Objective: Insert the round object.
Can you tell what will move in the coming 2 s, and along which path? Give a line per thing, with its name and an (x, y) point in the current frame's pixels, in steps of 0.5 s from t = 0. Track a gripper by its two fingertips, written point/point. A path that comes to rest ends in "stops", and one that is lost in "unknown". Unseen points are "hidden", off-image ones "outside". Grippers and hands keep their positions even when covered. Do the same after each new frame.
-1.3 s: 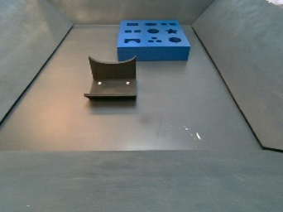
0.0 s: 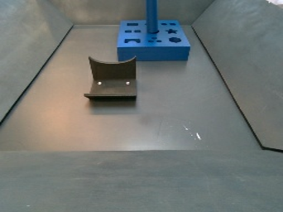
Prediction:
blue round peg: (152, 15) (153, 16) (153, 17) (156, 18) (157, 19)
robot gripper: outside outside (145, 4)/(161, 4) (148, 9)/(163, 9) (149, 12)/(165, 12)

